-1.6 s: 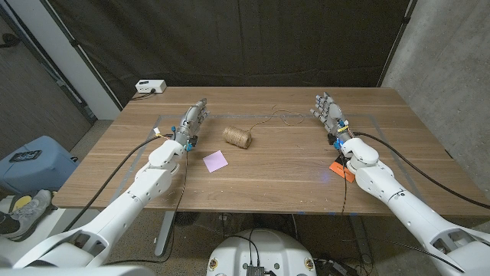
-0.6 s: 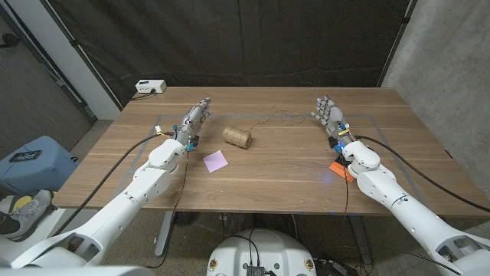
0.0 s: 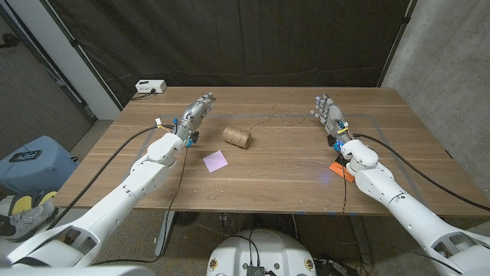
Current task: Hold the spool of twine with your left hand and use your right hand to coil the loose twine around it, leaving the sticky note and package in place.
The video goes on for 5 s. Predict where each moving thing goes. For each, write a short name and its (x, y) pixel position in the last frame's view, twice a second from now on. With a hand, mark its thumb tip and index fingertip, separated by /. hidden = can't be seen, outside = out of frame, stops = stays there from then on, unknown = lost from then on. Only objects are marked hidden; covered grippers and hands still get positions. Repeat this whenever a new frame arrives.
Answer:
left robot hand: (212, 106)/(211, 94) (217, 102)/(214, 92) (221, 101)/(217, 91) (226, 103)/(223, 92) (225, 105)/(224, 92) (227, 107)/(227, 93) (227, 111)/(227, 95) (225, 115)/(228, 99) (224, 117)/(229, 102) (224, 119)/(229, 104) (224, 122)/(229, 106)
right robot hand: (312, 112)/(318, 98) (311, 110)/(317, 96) (310, 109)/(317, 95) (310, 108)/(316, 94) (311, 108)/(316, 94) (312, 107)/(318, 94) (313, 107)/(319, 94) (314, 107)/(320, 93) (316, 107)/(323, 93) (319, 108)/(326, 94) (323, 108)/(331, 95)

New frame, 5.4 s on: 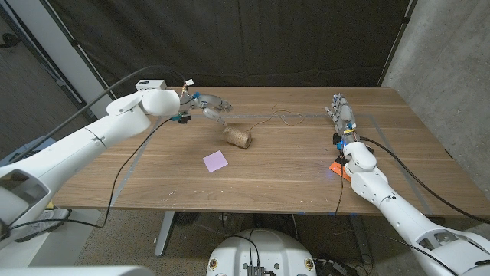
left robot hand: (226, 125)/(231, 108) (226, 127)/(232, 109) (225, 128)/(234, 112) (223, 130)/(233, 113) (222, 132)/(231, 114) (224, 133)/(232, 116) (225, 134)/(233, 117) (226, 136)/(234, 119) (226, 139)/(234, 121) stops
right robot hand: (325, 108)/(335, 96) (328, 110)/(337, 97) (329, 111)/(339, 98) (331, 112)/(341, 100) (331, 114)/(342, 102) (333, 115)/(343, 105) (334, 117)/(345, 106) (335, 117)/(347, 107) (337, 117)/(348, 108) (339, 117)/(350, 108) (338, 111)/(348, 102)

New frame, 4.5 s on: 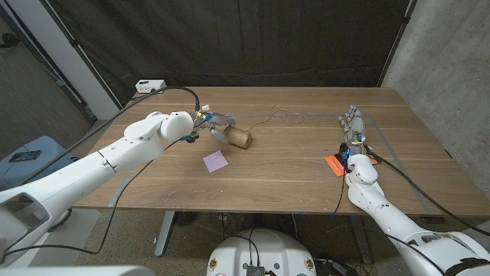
right robot hand: (339, 117)/(350, 108) (338, 111)/(348, 102) (336, 106)/(346, 95) (335, 102)/(345, 90) (334, 101)/(343, 89) (333, 102)/(343, 89) (333, 103)/(342, 90) (333, 104)/(342, 91) (332, 105)/(341, 92) stops

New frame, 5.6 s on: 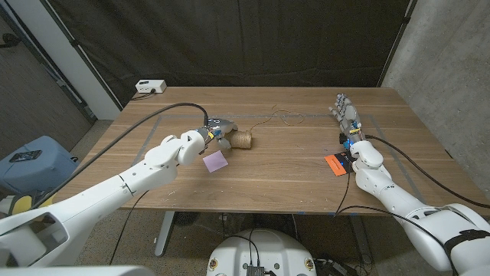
spool of brown twine: (238, 140) (239, 140) (240, 137) (240, 136) (242, 134) (244, 132) (247, 128) (251, 125) (254, 121) (257, 116) (259, 109)
left robot hand: (230, 149)/(237, 129) (230, 148)/(237, 129) (231, 145)/(238, 126) (232, 144)/(238, 125) (233, 143)/(240, 124) (235, 140)/(242, 121) (238, 137)/(245, 118) (241, 133)/(248, 114) (244, 128)/(252, 110) (248, 123)/(255, 105) (249, 117)/(256, 98)
right robot hand: (330, 108)/(338, 96) (330, 110)/(338, 97) (330, 108)/(338, 96) (329, 107)/(338, 94) (329, 106)/(337, 93) (327, 106)/(335, 93) (324, 106)/(331, 92) (320, 107)/(326, 93) (316, 108)/(320, 94) (310, 111)/(313, 98) (303, 113)/(304, 100)

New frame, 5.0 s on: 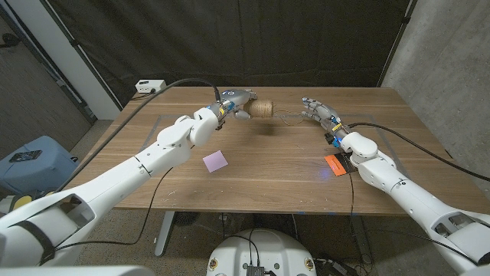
spool of brown twine: (259, 108) (262, 103) (266, 101) (269, 99) (269, 96) (272, 93) (274, 92) (275, 91) (277, 90) stops
left robot hand: (250, 117)/(256, 97) (253, 113)/(259, 93) (257, 110)/(263, 90) (260, 108)/(266, 88) (261, 105)/(268, 85) (263, 103)/(270, 83) (266, 102)/(272, 81) (268, 102)/(273, 81) (269, 100)/(275, 79) stops
right robot hand: (302, 113)/(303, 100) (296, 116)/(295, 102) (294, 115)/(293, 101) (292, 113)/(290, 100) (288, 113)/(286, 99) (285, 113)/(284, 100) (283, 113)/(282, 102) (281, 112)/(279, 102) stops

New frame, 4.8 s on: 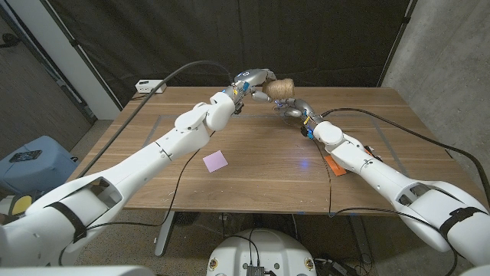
right robot hand: (280, 110)/(276, 103) (281, 112)/(277, 105) (282, 113)/(278, 106) (284, 113)/(279, 108) (285, 114)/(279, 109) (286, 115)/(281, 111) (287, 116)/(282, 112) (288, 116)/(283, 112) (289, 116)/(284, 112) (287, 116)/(282, 113) (284, 116)/(279, 113)

